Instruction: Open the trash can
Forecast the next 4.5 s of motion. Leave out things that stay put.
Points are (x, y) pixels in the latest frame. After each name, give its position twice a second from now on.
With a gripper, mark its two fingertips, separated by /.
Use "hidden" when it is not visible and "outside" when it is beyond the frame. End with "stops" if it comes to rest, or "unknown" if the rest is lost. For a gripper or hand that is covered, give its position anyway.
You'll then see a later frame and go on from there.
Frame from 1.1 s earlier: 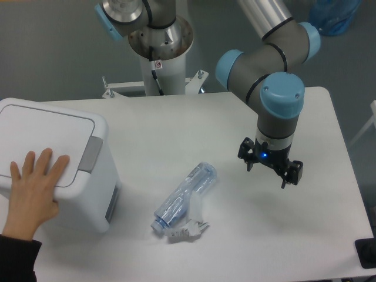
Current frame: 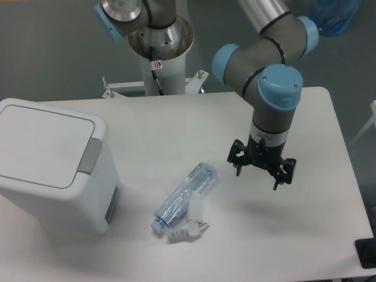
gripper: (274, 186)/(241, 174) (247, 192)/(209, 183) (205, 183)/(160, 170) (150, 182)/(105, 164) (150, 171)/(106, 157) (133, 171)/(90, 156) (134, 171)/(92, 157) (137, 170)/(95, 158) (145, 170)/(101, 158) (215, 174)/(173, 162)

